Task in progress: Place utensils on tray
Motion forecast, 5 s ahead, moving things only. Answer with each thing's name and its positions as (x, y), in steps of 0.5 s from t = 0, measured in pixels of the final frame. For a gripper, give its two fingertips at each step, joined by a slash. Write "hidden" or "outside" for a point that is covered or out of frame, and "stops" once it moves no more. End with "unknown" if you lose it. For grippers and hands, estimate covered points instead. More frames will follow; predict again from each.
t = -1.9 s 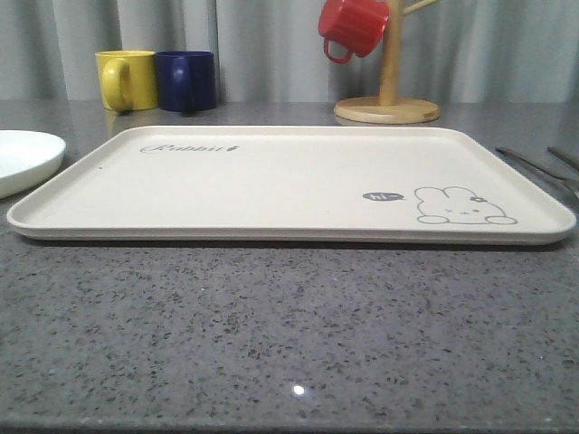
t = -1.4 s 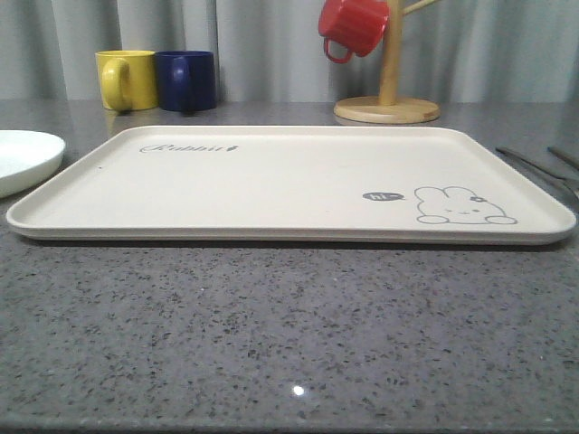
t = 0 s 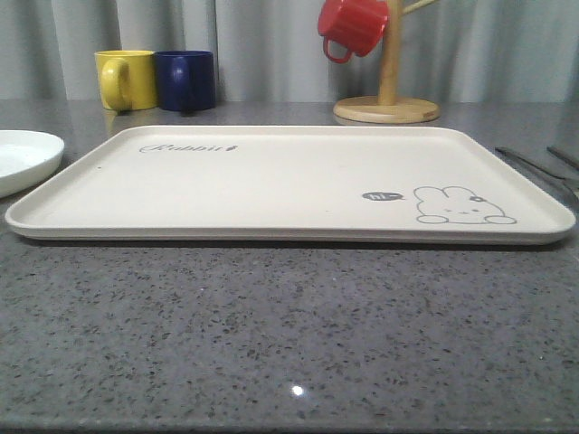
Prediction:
white plate: (25, 161) (25, 161) (25, 161) (25, 161) (24, 154) (41, 57) (159, 107) (200, 155) (210, 176) stops
robot's left gripper: outside outside outside outside outside outside outside (96, 84)/(97, 84) (77, 66)/(119, 55) outside outside

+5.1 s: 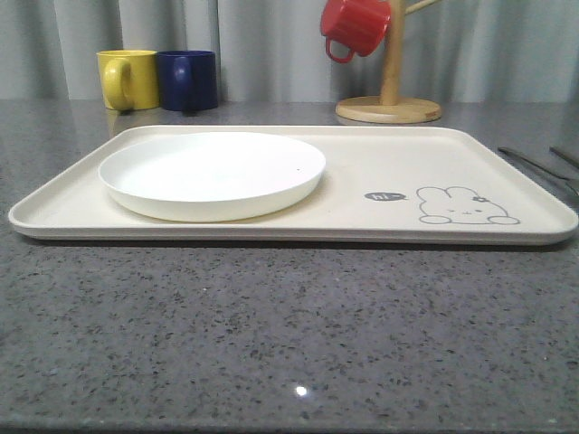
metal fork: (546, 172) (546, 172) (546, 172) (546, 172) (546, 172) (545, 172) (543, 172) (518, 81) (394, 152) (374, 183) (374, 183)
robot's right gripper: outside outside outside outside (539, 111)/(577, 114) (523, 149)/(560, 152) (534, 162)/(540, 162) (481, 63)/(488, 64) (372, 126)/(378, 127) (355, 158)/(361, 158) (339, 153)/(372, 158)

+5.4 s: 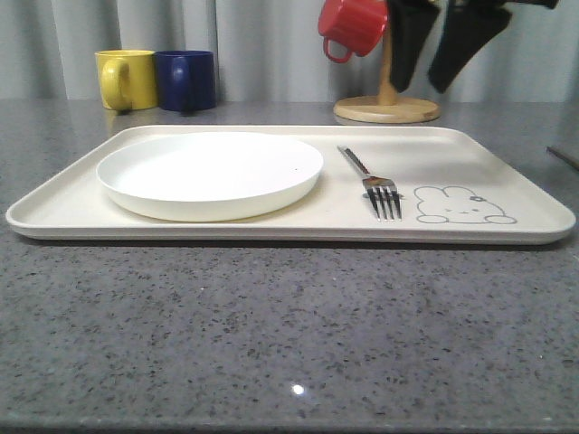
metal chopsticks: (565, 158) (565, 158) (565, 158) (564, 158) (562, 158) (526, 108) (448, 156) (424, 181) stops
robot's right gripper: (393, 66)/(427, 69) outside outside outside outside (499, 77)/(513, 80) (412, 123)/(424, 126) (404, 152)/(417, 155) (408, 133)/(442, 141) outside outside

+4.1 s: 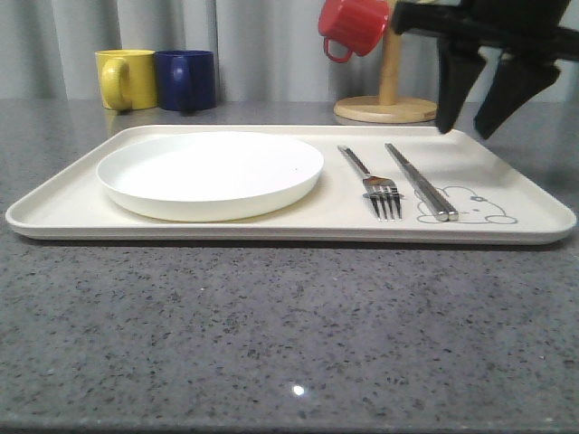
metal spoon: hidden hidden hidden hidden hidden hidden (555, 78) (496, 157) (480, 190) stops
robot's right gripper: (431, 112)/(466, 119) outside outside outside outside outside outside (459, 124)/(466, 125) (444, 156)/(465, 159) (476, 83)/(514, 86) outside

